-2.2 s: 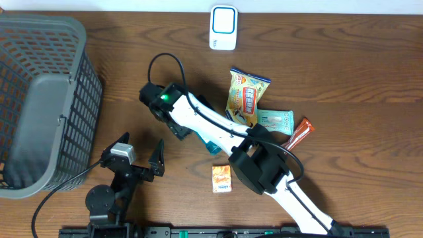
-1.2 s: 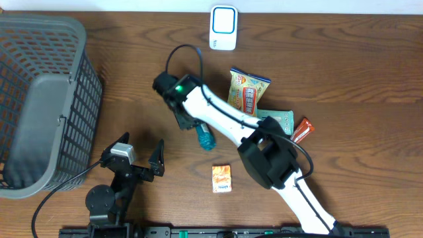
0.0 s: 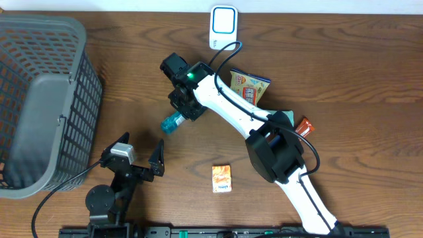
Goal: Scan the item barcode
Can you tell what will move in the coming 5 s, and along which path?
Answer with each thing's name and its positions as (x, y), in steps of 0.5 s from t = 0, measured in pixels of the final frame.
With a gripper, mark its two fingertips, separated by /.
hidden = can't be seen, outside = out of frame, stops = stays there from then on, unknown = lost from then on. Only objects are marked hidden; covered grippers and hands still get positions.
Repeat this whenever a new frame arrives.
blue mouthwash bottle: (184, 113) (180, 106) (180, 105) (179, 101) (183, 103) (184, 104) (181, 98) (171, 85) (162, 73) (159, 71) (156, 69)
robot's right gripper: (181, 109)/(185, 113) (178, 102)/(181, 107) (176, 99)/(181, 109) (176, 95)/(181, 103) (181, 100)/(183, 102) (182, 101)/(184, 103) (175, 91)/(176, 94) (176, 95)/(177, 98) (186, 74)/(186, 74) (152, 78)/(168, 74) (148, 38)/(148, 38)

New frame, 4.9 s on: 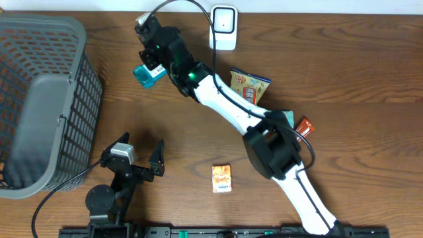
blue mouthwash bottle: (156, 69) (156, 69) (170, 91) (188, 97) (206, 102) (212, 105) (209, 106) (206, 108) (209, 108) (213, 107) (217, 106)
yellow snack bag: (246, 102) (246, 102) (246, 102) (246, 103) (246, 105) (246, 106) (246, 107) (246, 108) (251, 102) (256, 96) (260, 92)
light teal wipes pack: (274, 122) (274, 122) (274, 122) (274, 122) (274, 122) (274, 122) (275, 122) (276, 123) (279, 122) (283, 121) (285, 120)
robot's right gripper: (142, 38)/(142, 38) (153, 46)/(153, 46) (165, 77)/(165, 77) (192, 91)/(193, 91) (201, 87)/(230, 79) (203, 95)/(230, 94) (204, 99)/(214, 99) (202, 101)/(208, 101) (221, 95)/(228, 93) (211, 100)/(217, 96) (213, 99)/(224, 95)

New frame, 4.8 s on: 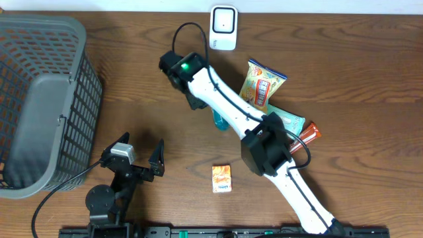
blue mouthwash bottle: (216, 107) (217, 104) (219, 100) (219, 100) (219, 100) (219, 100) (219, 100) (218, 99) (216, 98) (210, 114) (207, 124)
robot's right gripper: (211, 99)/(218, 96) (212, 101)/(225, 97) (217, 113)/(232, 108) (216, 118)/(234, 112) (215, 103)/(251, 94) (216, 125)/(246, 116) (208, 116)/(235, 106) (218, 116)/(235, 110) (221, 117)/(227, 115) (213, 122)/(217, 120) (225, 150)/(225, 145)

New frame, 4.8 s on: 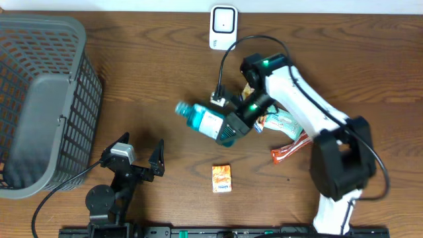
blue mouthwash bottle: (207, 124) (207, 125) (206, 126) (201, 81) (209, 26) (220, 13) (224, 13) (229, 13) hidden hidden hidden
robot's right gripper: (219, 140)/(222, 137) (229, 157)/(227, 150) (226, 150)/(224, 142) (216, 92)/(218, 83) (223, 39)/(228, 32) (231, 30)/(236, 24) (236, 20)/(238, 14) (244, 18)/(246, 13) (310, 11)/(316, 5) (400, 56)/(410, 54) outside

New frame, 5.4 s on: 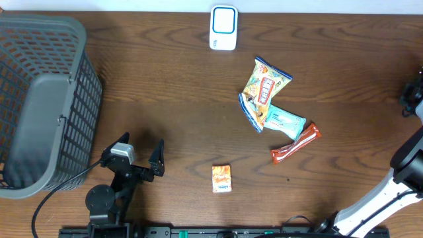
yellow snack bag: (264, 94) (264, 94) (264, 94) (262, 94) (256, 99) (262, 116) (262, 121) (261, 120) (256, 102) (240, 101) (228, 92)
light teal wipes pack: (284, 122) (284, 122) (284, 122) (284, 122) (284, 122) (286, 130) stops
red snack bar: (296, 143) (296, 143) (296, 143) (296, 143) (296, 143) (307, 153) (309, 155) stops
robot's right gripper: (415, 92)/outside (413, 53)/outside (279, 59)/(296, 78) (253, 83)/(274, 99) (262, 96)/(262, 96) (267, 121)/(267, 122) (263, 127)/(263, 127) (260, 127)/(260, 127) (252, 105)/(252, 106) (236, 100)/(236, 99) (217, 87)/(217, 87)

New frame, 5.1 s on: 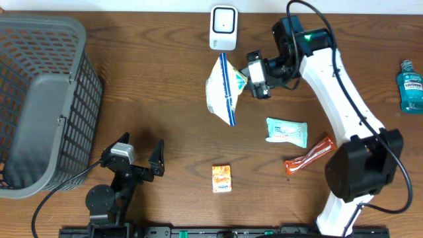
yellow snack bag: (225, 89) (231, 112) (238, 126) (251, 126) (267, 126) (274, 99) (258, 55) (239, 49) (237, 48) (241, 49) (258, 56)
robot's right gripper: (218, 87)/(218, 87) (225, 117)/(225, 117) (231, 127)/(231, 126) (257, 119)/(257, 119) (268, 128)/(268, 128) (271, 76)/(271, 75) (252, 64)/(252, 64) (239, 31)/(239, 32) (236, 42)/(236, 42) (237, 43)/(238, 43) (325, 46)/(325, 46)

